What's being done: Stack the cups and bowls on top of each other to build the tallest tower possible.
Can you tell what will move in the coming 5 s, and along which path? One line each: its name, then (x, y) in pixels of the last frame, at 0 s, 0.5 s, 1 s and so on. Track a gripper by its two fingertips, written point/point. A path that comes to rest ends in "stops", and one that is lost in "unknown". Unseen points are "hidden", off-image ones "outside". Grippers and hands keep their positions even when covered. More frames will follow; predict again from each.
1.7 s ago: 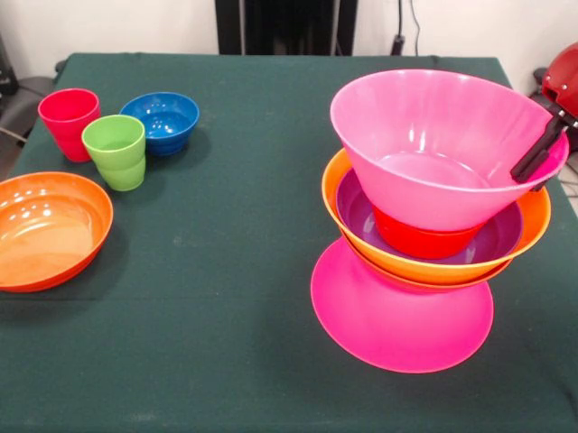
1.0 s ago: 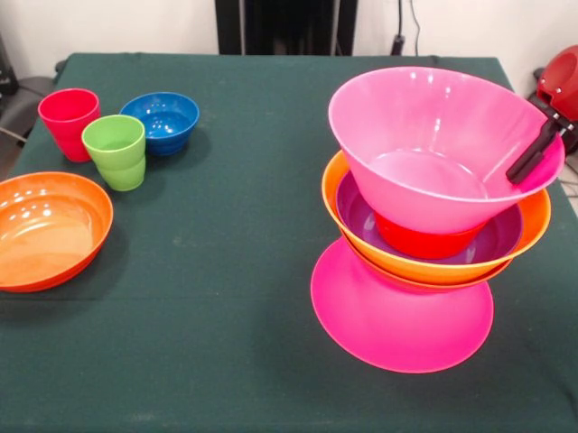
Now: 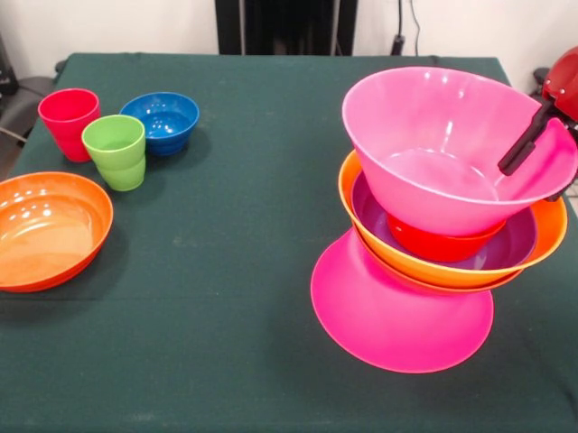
robot gripper: (505, 170)/(550, 198) (509, 163)/(557, 191) (513, 154)/(563, 182) (516, 148)/(567, 176) (526, 145)/(576, 172) (536, 124)/(576, 152) (536, 93)/(576, 119) (507, 59)/(567, 85) (446, 42)/(513, 67) (383, 41)/(449, 67) (317, 58)/(378, 81)

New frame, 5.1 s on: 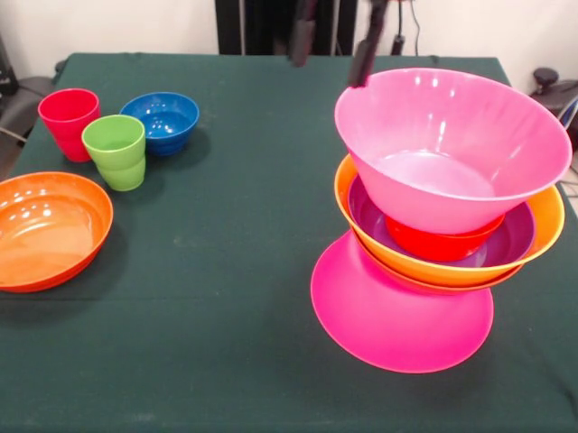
robot gripper: (297, 64)/(356, 86) (220, 95)/(274, 115) (181, 128)/(231, 148) (203, 164)/(255, 181) (221, 203)/(277, 218) (201, 230)/(256, 245) (173, 238)/(227, 252) (142, 227)/(195, 241) (103, 215)/(157, 230) (73, 211)/(129, 225) (58, 224)/(112, 237)

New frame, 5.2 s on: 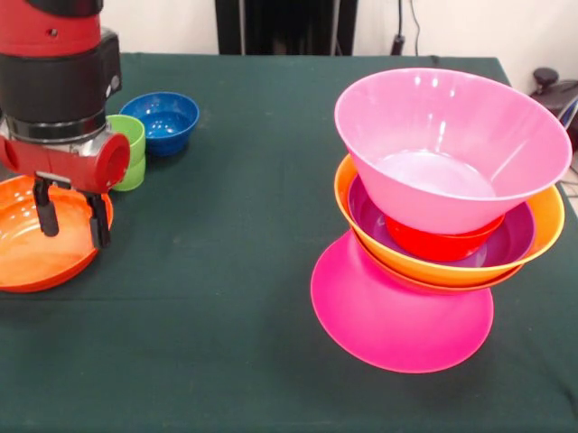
shallow orange bowl: (34, 232) (34, 232) (34, 232) (34, 232) (35, 234) (35, 239) (32, 245) (33, 248) (47, 225) (74, 180) (125, 120)
robot gripper: (51, 235)/(101, 248) (49, 247)/(98, 259) (58, 252)/(106, 263) (64, 255)/(111, 265) (78, 262)/(112, 269) (88, 268)/(109, 273) (83, 266)/(103, 272) (81, 249)/(100, 254) (95, 211)/(115, 216) (129, 161)/(150, 167) (197, 87)/(221, 92)

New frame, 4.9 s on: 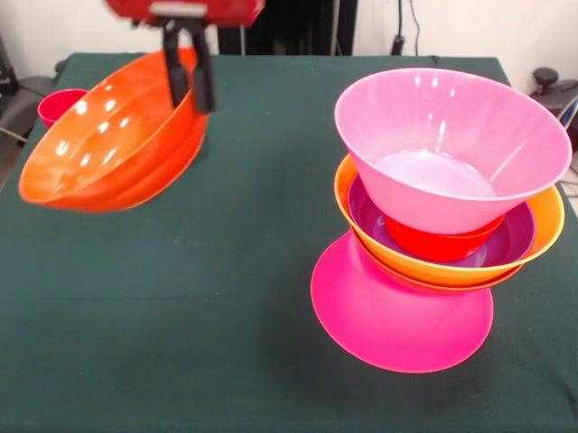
shallow orange bowl: (115, 133) (168, 71) (222, 21) (367, 0) (512, 0) (574, 0) (545, 0) (515, 0) (496, 23) (477, 56) (457, 78)
robot gripper: (182, 106)/(206, 112) (255, 7)/(283, 13) outside outside outside outside outside outside outside outside (570, 20)/(576, 24)

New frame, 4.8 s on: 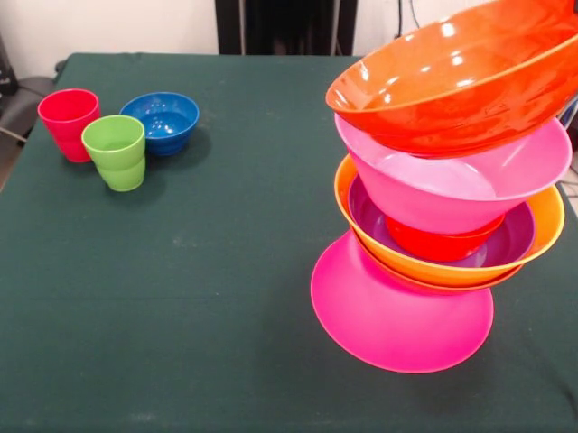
shallow orange bowl: (464, 74) (446, 83) (430, 88) (441, 89) (451, 87) (440, 90) (426, 104) (428, 107) (440, 113) (448, 136) (444, 148)
robot gripper: (576, 13)/(576, 16) (557, 32)/(576, 35) (533, 43)/(562, 47) (539, 49)/(566, 53) (548, 49)/(574, 52) (535, 54)/(561, 58) (519, 72)/(543, 80) (519, 77)/(542, 84) (526, 78)/(553, 86) (516, 76)/(566, 86) (512, 74)/(576, 85)

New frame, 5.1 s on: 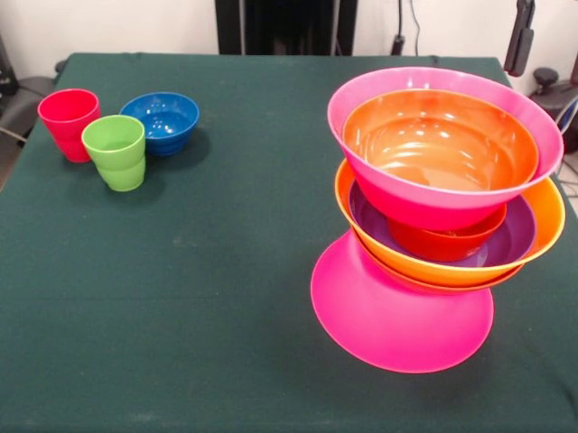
robot gripper: (513, 74)/(576, 85) (517, 73)/(576, 84) (519, 67)/(576, 78) (502, 37)/(574, 49) (488, 11)/(564, 23) (416, 8)/(495, 22) (299, 45)/(367, 60) (223, 89)/(284, 104) (200, 128)/(255, 141) (184, 140)/(232, 152) (165, 134)/(212, 147)

